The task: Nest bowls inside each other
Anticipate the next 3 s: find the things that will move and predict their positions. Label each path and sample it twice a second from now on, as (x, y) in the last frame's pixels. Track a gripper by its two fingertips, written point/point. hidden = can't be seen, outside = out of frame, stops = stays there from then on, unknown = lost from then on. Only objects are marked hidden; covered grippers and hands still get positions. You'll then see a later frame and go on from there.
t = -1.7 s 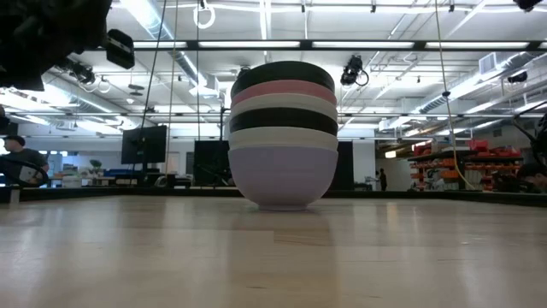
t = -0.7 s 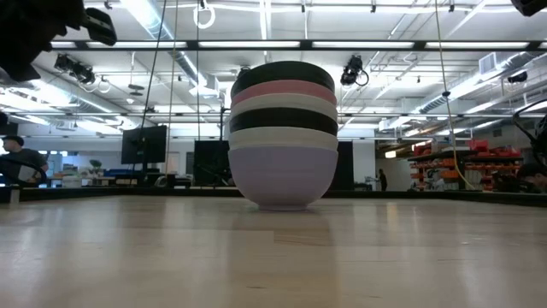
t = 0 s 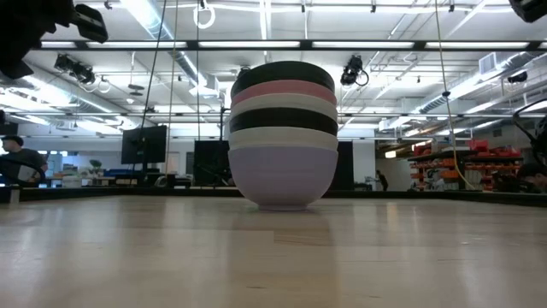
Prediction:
robot's left gripper: outside outside (95, 22)/(92, 20) stops

